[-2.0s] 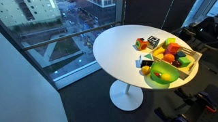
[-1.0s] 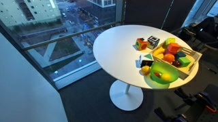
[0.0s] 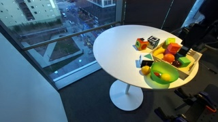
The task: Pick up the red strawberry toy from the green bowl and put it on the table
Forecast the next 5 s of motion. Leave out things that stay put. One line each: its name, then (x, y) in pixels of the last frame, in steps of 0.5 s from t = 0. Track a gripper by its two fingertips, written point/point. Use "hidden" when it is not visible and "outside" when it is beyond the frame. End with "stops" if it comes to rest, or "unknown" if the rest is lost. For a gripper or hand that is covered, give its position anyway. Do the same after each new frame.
gripper: (195, 45)/(182, 54) (192, 49)/(179, 58) (187, 55)/(175, 63) (184, 60)/(172, 68) (184, 61)/(172, 68) (183, 62)/(172, 70) (179, 65)/(168, 73) (173, 67)/(162, 74) (170, 69)/(160, 75) (168, 71)/(159, 78) (165, 72)/(156, 79)

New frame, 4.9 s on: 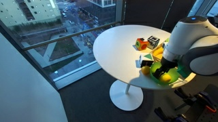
red strawberry toy: (156, 75) (156, 74) (156, 73) (156, 71) (157, 68) (159, 63) (166, 57) (173, 50) (177, 47) hidden hidden
gripper: (166, 72)/(156, 79) (162, 74)/(157, 78) (161, 74)/(158, 77) (162, 73)/(159, 75) (164, 70)/(160, 73) (165, 65)/(161, 67) (167, 57)/(163, 59) (176, 54)/(172, 56) (182, 56)/(178, 57) (187, 56)/(176, 59) (195, 58)/(182, 63)

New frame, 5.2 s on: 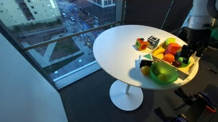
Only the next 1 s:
gripper: (198, 57)/(186, 63) (206, 51)/(193, 59) (205, 45)/(191, 52)

